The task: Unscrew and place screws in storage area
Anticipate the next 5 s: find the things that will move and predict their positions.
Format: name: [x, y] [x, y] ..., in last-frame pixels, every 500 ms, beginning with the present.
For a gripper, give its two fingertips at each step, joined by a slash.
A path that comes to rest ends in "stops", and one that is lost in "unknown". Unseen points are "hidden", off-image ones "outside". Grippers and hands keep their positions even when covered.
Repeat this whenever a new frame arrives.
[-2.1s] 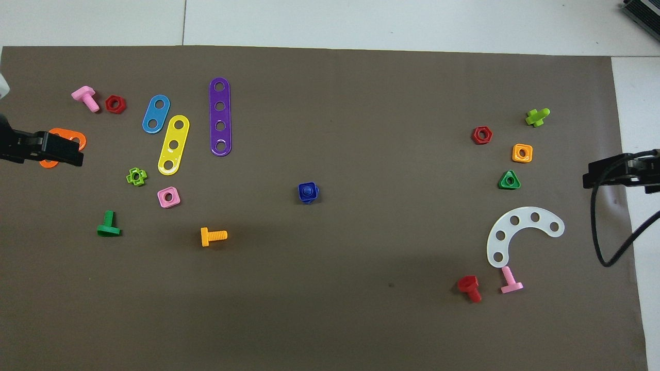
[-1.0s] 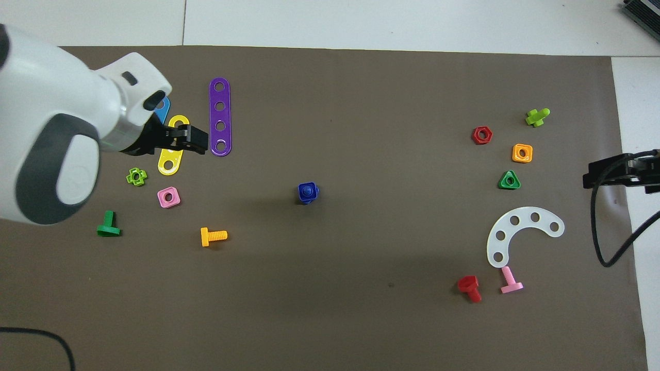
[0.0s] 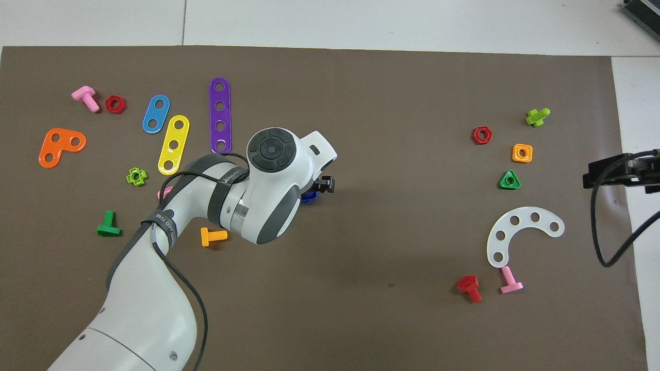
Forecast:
blue square nut: [307, 192] hidden hidden hidden hidden [224, 157] [210, 178] stops
robot's left gripper: [322, 183]/[288, 180] [326, 192]/[296, 188] [322, 194]/[300, 192] [318, 191]/[299, 189] [307, 177]/[287, 175] [244, 159]/[225, 157] [219, 179]/[196, 173] [192, 151]/[155, 145] [72, 147]/[21, 145] [38, 166]/outside [48, 167]/outside

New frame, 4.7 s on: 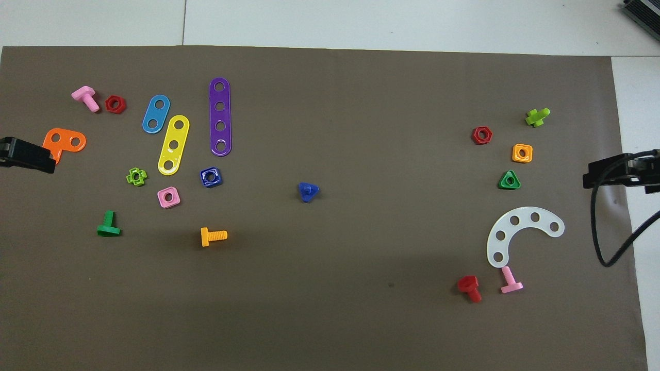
blue screw: [308, 193] [308, 193] [308, 193] hidden hidden hidden hidden hidden [454, 166] [473, 173] [485, 179]
robot's right gripper: [648, 185]/[589, 181] [637, 180]/[580, 177] [488, 168]/[437, 166] [345, 174]/[303, 174] [320, 185]/[291, 187] [319, 191]/[300, 192] [318, 189]/[299, 190] [313, 187]/[306, 187] [410, 150]/[402, 151] [493, 168]/[486, 168] [491, 174]/[484, 174]

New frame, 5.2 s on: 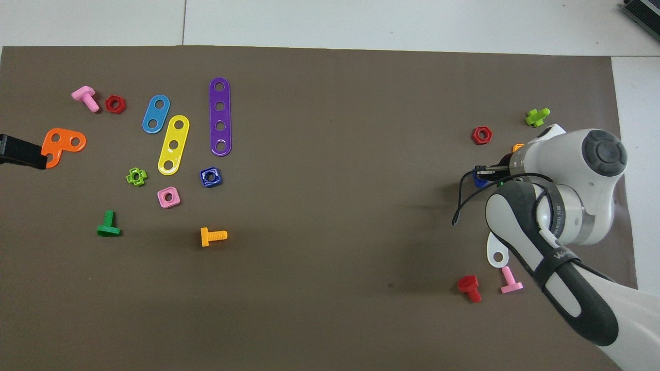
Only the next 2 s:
robot's right gripper: [489, 174]/[482, 174] [504, 163]/[478, 162] [595, 162]/[546, 161] [656, 183]/[599, 175] outside/[610, 184]

